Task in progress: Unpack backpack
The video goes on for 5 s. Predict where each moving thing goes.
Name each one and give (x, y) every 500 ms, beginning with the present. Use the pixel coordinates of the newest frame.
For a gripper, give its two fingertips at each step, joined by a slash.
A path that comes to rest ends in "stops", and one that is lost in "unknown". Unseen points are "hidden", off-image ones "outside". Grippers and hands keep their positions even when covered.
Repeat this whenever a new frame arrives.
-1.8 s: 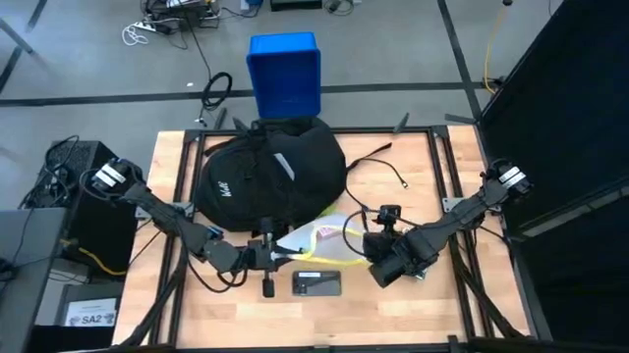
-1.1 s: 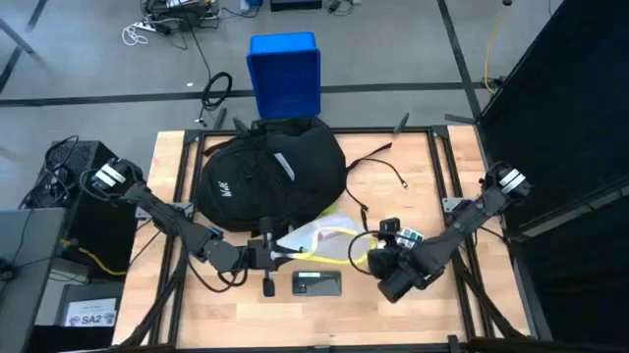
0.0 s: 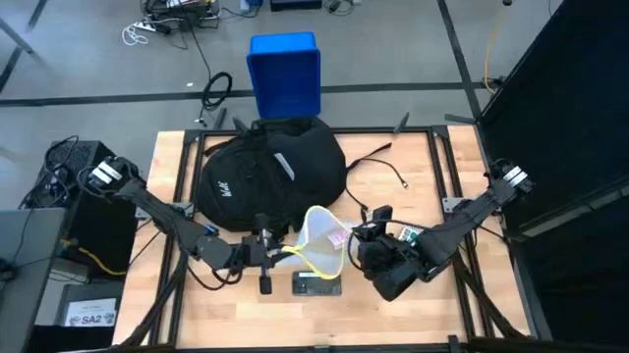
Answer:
small white eraser: hidden hidden hidden hidden hidden hidden hidden hidden (348, 267) (328, 250) (310, 244)
right gripper: (354, 230)/(350, 248) (350, 232)/(347, 251) (347, 233)/(345, 253) (367, 232)/(365, 256) (379, 237)/(374, 259) (380, 239)/(376, 259) (380, 242)/(377, 258) (371, 247)/(371, 261) (351, 253)/(354, 273) (327, 237)/(327, 261) (323, 228)/(323, 250)

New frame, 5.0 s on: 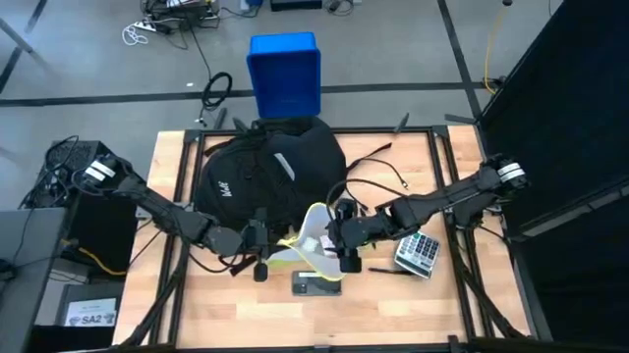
black pen: hidden hidden hidden hidden (374, 221) (376, 219) hidden hidden hidden hidden (392, 213)
right gripper: (323, 228)/(323, 250) (370, 227)/(368, 249) (372, 222)/(367, 242) (377, 217)/(370, 237) (379, 216)/(373, 232) (380, 216)/(376, 227) (383, 214)/(380, 221) (385, 209)/(383, 215) (386, 204)/(383, 210) (392, 206)/(390, 212) (389, 207)/(388, 213)

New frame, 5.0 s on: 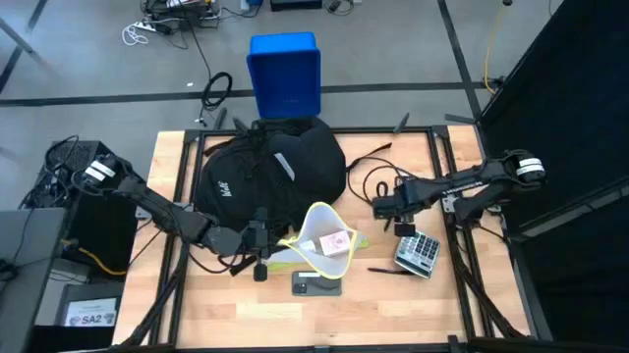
black pen: (392, 213) (388, 211) (384, 210) (381, 207) (376, 203) (380, 202) (390, 197) (382, 194) (356, 202) (360, 213) (360, 213)
right gripper: (389, 207)/(388, 213) (387, 205)/(386, 211) (384, 203)/(383, 209) (381, 199)/(379, 204) (377, 193)/(373, 197) (377, 190)/(373, 194) (382, 187)/(379, 191) (382, 180)/(379, 184) (368, 175)/(368, 177) (368, 180)/(368, 183) (387, 192)/(381, 201)

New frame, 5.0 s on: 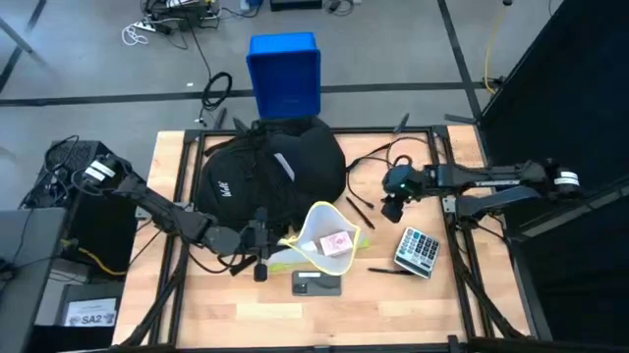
black pen: (360, 213) (360, 213) (360, 213) (360, 213) (360, 213) (359, 213) (358, 213) (365, 204) (372, 200) hidden hidden
right gripper: (387, 192)/(381, 201) (377, 198)/(369, 212) (373, 199)/(365, 216) (367, 207)/(360, 222) (370, 209)/(363, 223) (367, 207)/(360, 221) (363, 213)/(359, 219) (374, 205)/(371, 210) (379, 200)/(376, 205) (383, 198)/(380, 203) (385, 197)/(381, 203)

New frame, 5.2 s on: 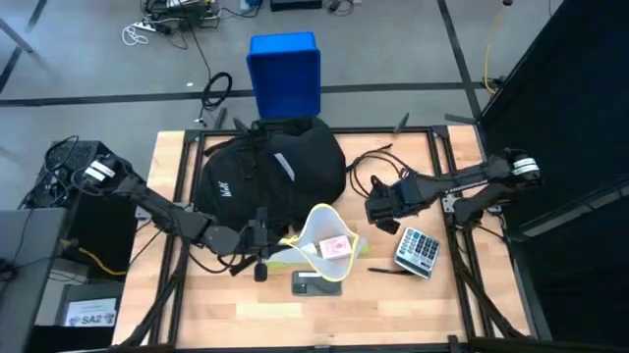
black pen: hidden (399, 204) (399, 204) (398, 205) (393, 201) (382, 189) (366, 196) (347, 214) (332, 232) (329, 245) (329, 245)
right gripper: (385, 197)/(380, 204) (399, 191)/(389, 204) (400, 193)/(390, 207) (397, 198)/(391, 206) (391, 197)/(388, 201) (379, 188)/(378, 192) (363, 195)/(363, 200) (344, 212)/(344, 218) (330, 227)/(330, 236) (331, 231)/(333, 247) (348, 262)/(352, 277)

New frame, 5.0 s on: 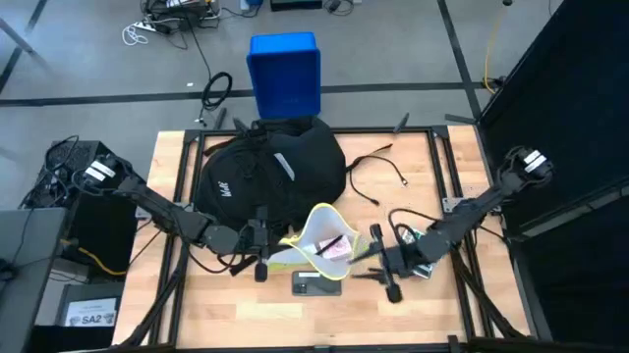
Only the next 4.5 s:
black pen: (390, 271) (390, 271) (390, 271) (390, 271) (390, 271) (390, 271) (385, 277) (380, 283) (364, 278) (351, 272)
right gripper: (348, 262)/(352, 277) (362, 269)/(365, 281) (376, 276)/(377, 286) (383, 265)/(380, 281) (386, 262)/(383, 277) (388, 268)/(387, 274) (385, 274)/(385, 279) (382, 280)/(382, 285) (363, 275)/(363, 280) (346, 268)/(347, 274)

